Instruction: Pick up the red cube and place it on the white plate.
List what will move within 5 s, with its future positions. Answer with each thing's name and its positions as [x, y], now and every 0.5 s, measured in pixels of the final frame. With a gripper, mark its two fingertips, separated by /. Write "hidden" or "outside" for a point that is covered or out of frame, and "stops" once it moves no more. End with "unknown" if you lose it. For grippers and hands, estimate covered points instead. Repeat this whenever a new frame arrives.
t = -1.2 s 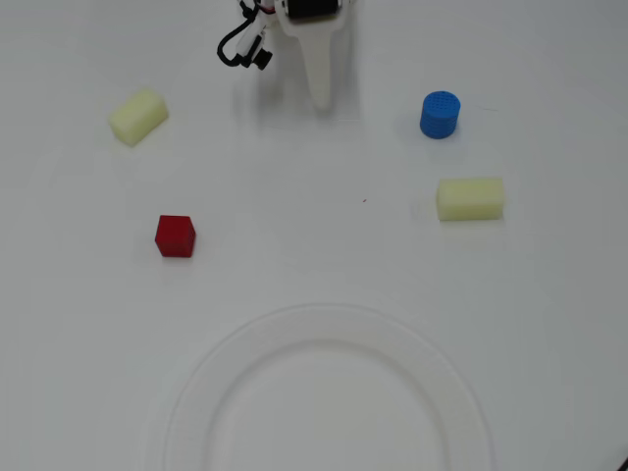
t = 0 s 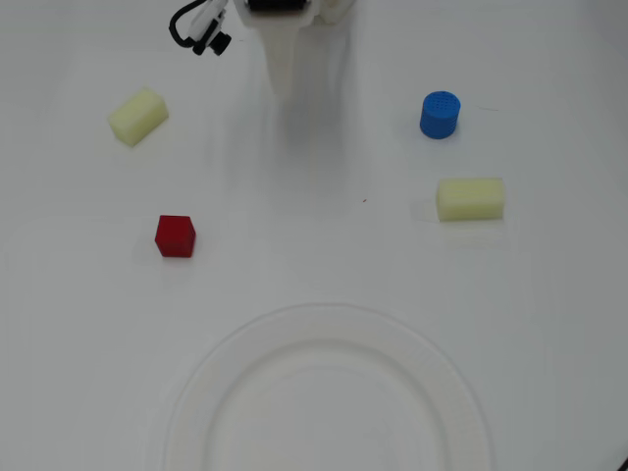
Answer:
red cube: [176, 236] [176, 236] [176, 236] [173, 242] [151, 230] [223, 187] [307, 207] [350, 278] [335, 321] [337, 384] [337, 384]
white robot gripper: [282, 97]/[284, 95] [231, 185]/[232, 164] [180, 274]/[181, 234] [169, 285]/[174, 242] [141, 264]/[151, 231] [216, 215]/[223, 188] [305, 237]/[306, 207] [351, 309]/[348, 277] [334, 346]/[333, 305] [335, 367]/[333, 292] [342, 239]/[340, 190]

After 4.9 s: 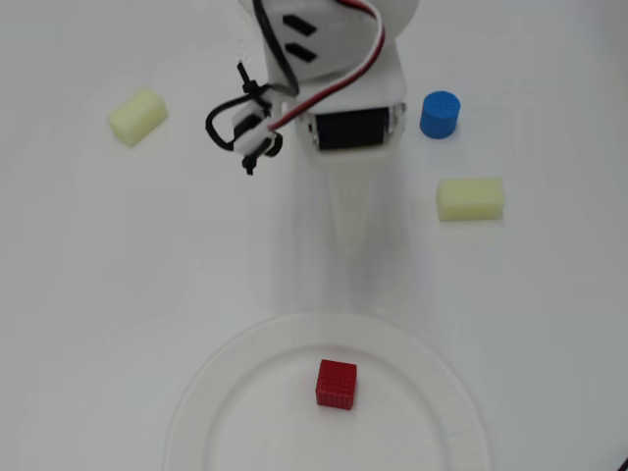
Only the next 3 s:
white robot gripper: [351, 261]/[348, 206] [304, 150]/[306, 123] [312, 127]/[313, 117] [339, 123]/[339, 117] [325, 110]/[325, 108] [319, 108]/[319, 106] [315, 110]/[315, 108]

